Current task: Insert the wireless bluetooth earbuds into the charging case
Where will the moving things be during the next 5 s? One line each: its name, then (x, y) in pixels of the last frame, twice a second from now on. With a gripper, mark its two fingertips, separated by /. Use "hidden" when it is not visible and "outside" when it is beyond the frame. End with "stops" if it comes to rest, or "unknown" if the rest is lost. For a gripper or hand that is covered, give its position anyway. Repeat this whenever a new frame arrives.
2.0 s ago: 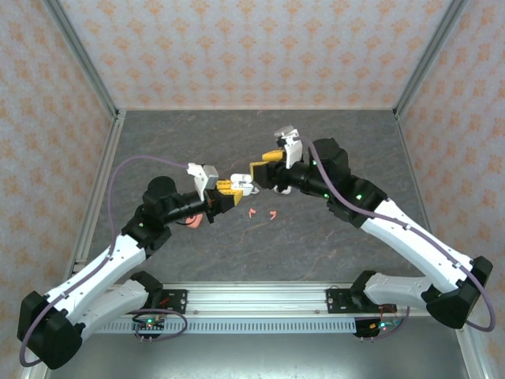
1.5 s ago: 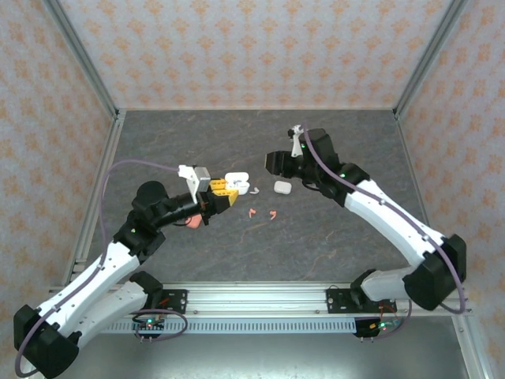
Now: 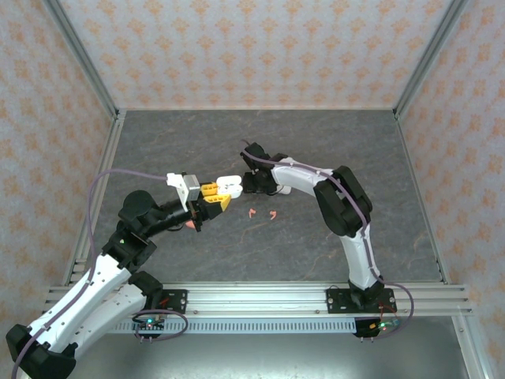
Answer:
robot's right gripper: (249, 188)/(261, 188) (253, 191)/(264, 190) (257, 195)/(268, 193) (256, 190)/(267, 189) (254, 192)/(263, 191) (246, 191)/(254, 190) (247, 191)/(258, 189) (250, 196)/(262, 193) (255, 201)/(267, 197) (254, 202)/(267, 198) (257, 205)/(269, 202)

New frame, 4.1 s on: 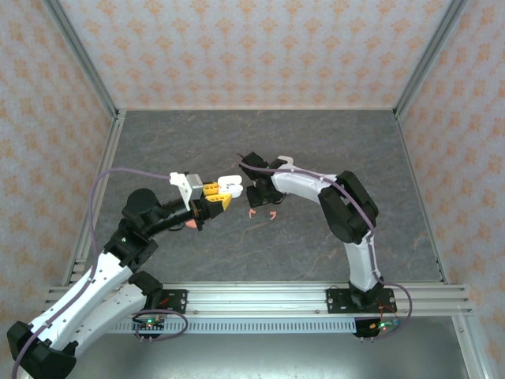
white charging case: (230, 186) (230, 186) (230, 186) (230, 186) (230, 186) (230, 186) (230, 186) (234, 181) (243, 179) (243, 176) (242, 174)
white earbud: (226, 191) (226, 191) (226, 191) (226, 191) (226, 191) (226, 191) (226, 191) (229, 185) (238, 181) (239, 179) (237, 177)
white earbud: hidden hidden hidden hidden (260, 201) (261, 201) hidden hidden (267, 160) (259, 165) (250, 170)
robot's left gripper: (228, 189)/(230, 194) (228, 189)/(230, 194) (228, 189)/(230, 194) (228, 189)/(230, 194) (228, 189)/(230, 194) (228, 189)/(230, 194) (228, 189)/(230, 194) (230, 184)/(232, 189) (242, 182)/(244, 186) (241, 179)/(243, 183) (240, 177)/(243, 182)
robot's right gripper: (256, 202)/(268, 198) (254, 202)/(267, 198) (259, 206)/(270, 202) (261, 206)/(273, 202) (253, 198)/(265, 195) (254, 200)/(263, 197) (258, 198)/(264, 196) (272, 168)/(278, 167) (273, 156)/(278, 154) (253, 166)/(258, 162) (250, 169)/(255, 165)

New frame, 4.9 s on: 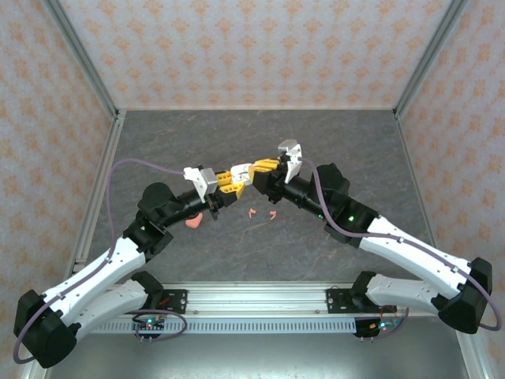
robot's right gripper: (251, 168)/(256, 164) (249, 169)/(254, 165) (246, 169)/(251, 165) (242, 170)/(251, 164) (251, 159)/(270, 148) (259, 162)/(273, 155) (257, 169)/(268, 164) (255, 170)/(266, 165) (255, 169)/(267, 163) (249, 170)/(257, 164) (248, 171)/(253, 165)

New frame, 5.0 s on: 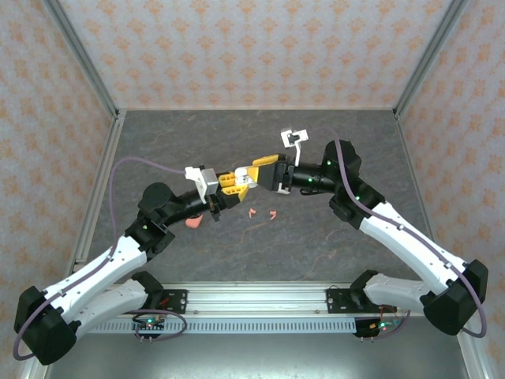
white charging case: (246, 178) (247, 180) (251, 183) (255, 186) (259, 188) (258, 189) (257, 189) hidden hidden hidden (257, 189)
robot's left gripper: (244, 179)/(246, 184) (245, 180)/(247, 184) (244, 178)/(247, 182) (251, 185)/(254, 187) (258, 189)/(261, 190) (247, 188)/(258, 188) (204, 165)/(220, 163) (156, 178)/(169, 166) (151, 181)/(164, 168) stops
robot's right gripper: (248, 171)/(253, 165) (254, 175)/(260, 168) (275, 162)/(297, 157) (288, 163)/(316, 163) (289, 168)/(317, 168) (293, 172)/(321, 173) (256, 190)/(280, 186) (195, 217)/(211, 203) (178, 222)/(187, 209) (183, 229)/(190, 215) (195, 239)/(201, 223)

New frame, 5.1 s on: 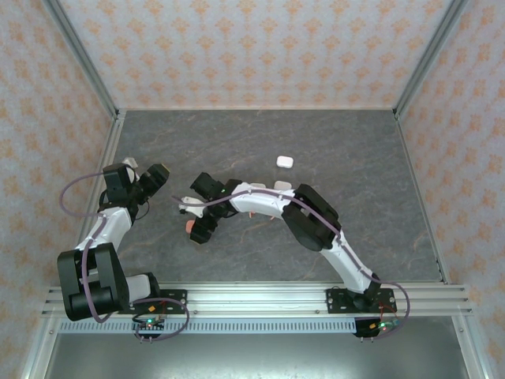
pink charging case: (194, 227) (193, 227) (212, 214) (242, 187) (254, 177) (254, 178) (254, 178) (251, 181) (247, 178) stops
robot's left gripper: (152, 184)/(165, 171) (153, 185)/(165, 171) (164, 181)/(176, 169) (205, 171)/(214, 170) (238, 176)/(245, 179) (249, 180)/(254, 182) (252, 183)/(254, 184) (248, 184)/(250, 186) stops
robot's right gripper: (195, 239)/(200, 223) (199, 236)/(201, 224) (217, 222)/(220, 212) (254, 188)/(261, 178) (255, 187)/(260, 176) (255, 187)/(260, 176) (255, 189)/(261, 175) (263, 186)/(279, 162) (258, 181)/(273, 166) (256, 174)/(271, 161) (256, 169)/(273, 157)

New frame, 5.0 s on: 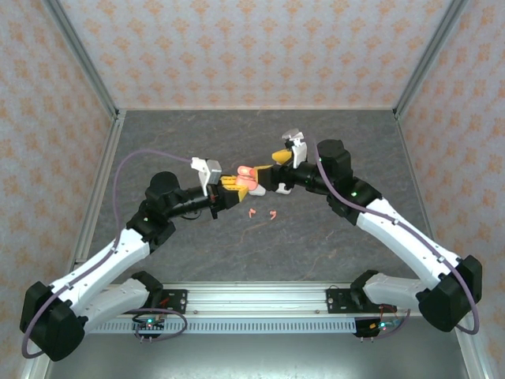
pink charging case: (247, 178) (239, 186) (232, 188) (233, 188) (233, 189) (235, 188) (236, 187) (238, 186) stops
pink earbud: (252, 212) (252, 212) (252, 212) hidden hidden hidden hidden (261, 174) (246, 180) (236, 186) (236, 189)
robot's left gripper: (245, 184)/(247, 187) (236, 191)/(238, 194) (229, 193)/(231, 198) (229, 194)/(231, 198) (231, 194)/(232, 198) (231, 195)/(233, 199) (231, 192)/(233, 196) (237, 191)/(239, 195) stops
robot's right gripper: (256, 169)/(273, 156) (268, 174)/(282, 168) (254, 201)/(265, 199) (242, 207)/(251, 204) (246, 212)/(253, 209) (251, 213)/(255, 212) (258, 185)/(262, 183) (263, 169)/(266, 166) (241, 177)/(244, 173) (237, 181)/(240, 177) (235, 184)/(245, 174)

